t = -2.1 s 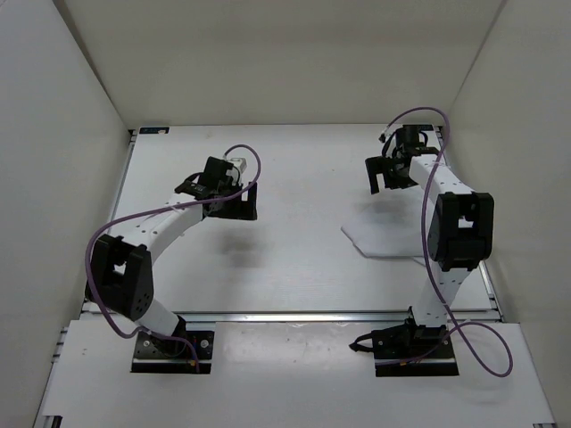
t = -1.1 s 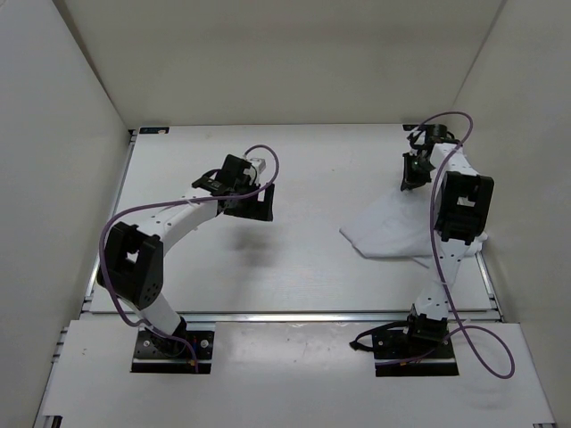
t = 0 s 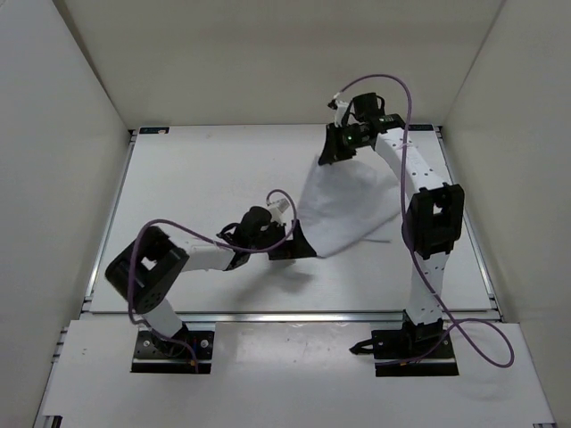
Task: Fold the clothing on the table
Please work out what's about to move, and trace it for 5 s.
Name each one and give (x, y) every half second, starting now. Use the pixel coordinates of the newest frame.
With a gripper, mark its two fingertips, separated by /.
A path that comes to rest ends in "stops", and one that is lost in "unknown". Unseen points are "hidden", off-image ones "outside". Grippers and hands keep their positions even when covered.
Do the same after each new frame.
white cloth garment: (345, 204) (325, 203) (340, 238) (326, 242) (329, 243) (330, 243) (320, 212) (306, 198) (300, 232) (297, 251) (298, 253)
left gripper: (299, 222)/(316, 256) (245, 185)/(276, 210) (232, 184)/(265, 207) (259, 188)/(279, 215) (283, 192)/(297, 222) (290, 205)/(299, 224) (272, 179)/(275, 182) (250, 157)/(252, 161) (242, 205)/(242, 209) (242, 225)/(242, 233) (241, 212)/(245, 234)
right gripper: (319, 161)/(320, 165) (312, 151)/(313, 155) (323, 176)/(325, 180) (314, 167)/(315, 171) (332, 174)/(334, 177) (342, 174)/(344, 177) (344, 150)/(345, 153) (343, 150)/(345, 154) (343, 196)/(345, 199) (340, 213)/(340, 220) (342, 197)/(336, 217)

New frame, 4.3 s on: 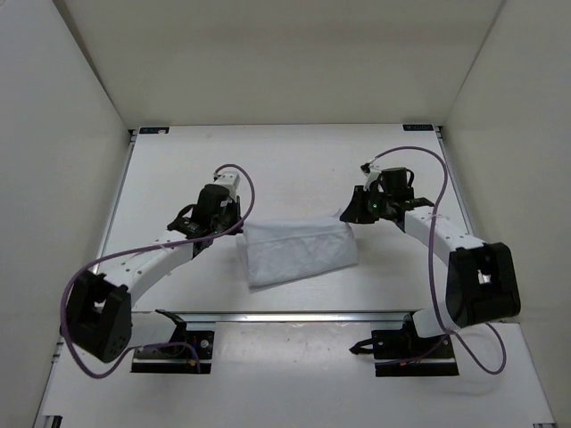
white cloth garment: (297, 251) (297, 252) (298, 254) (299, 254) (300, 255) (305, 248) (313, 231) (316, 222) (315, 223) (315, 224) (304, 225)
left gripper: (242, 229)/(242, 233) (241, 216)/(244, 234) (241, 204)/(246, 235) (250, 219)/(255, 245) (254, 258)/(254, 265) (263, 254)/(263, 258) (283, 234)/(284, 237) (293, 223)/(295, 227) (292, 224)/(294, 227) (291, 224)/(293, 227) (280, 227)/(282, 231)
right gripper: (340, 218)/(342, 221) (342, 202)/(337, 218) (344, 187)/(333, 214) (343, 202)/(335, 228) (336, 231)/(337, 237) (330, 231)/(332, 235) (315, 223)/(317, 226) (304, 223)/(306, 226) (297, 220)/(298, 224) (295, 224)/(297, 227) (318, 194)/(320, 198)

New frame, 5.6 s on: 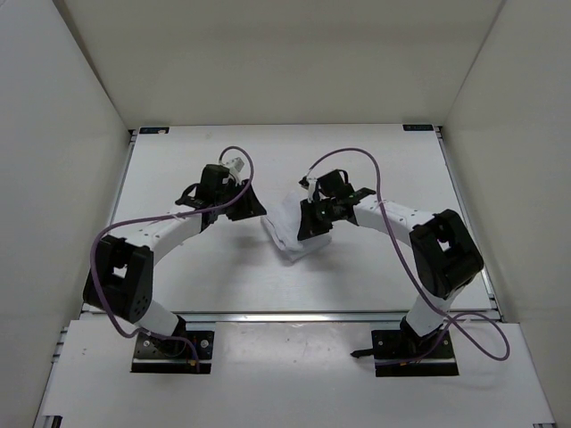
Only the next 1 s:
left gripper: (264, 210)/(267, 214) (282, 229)/(284, 236) (273, 207)/(281, 237)
right gripper: (297, 237)/(299, 241) (298, 235)/(299, 241) (318, 189)/(309, 217)

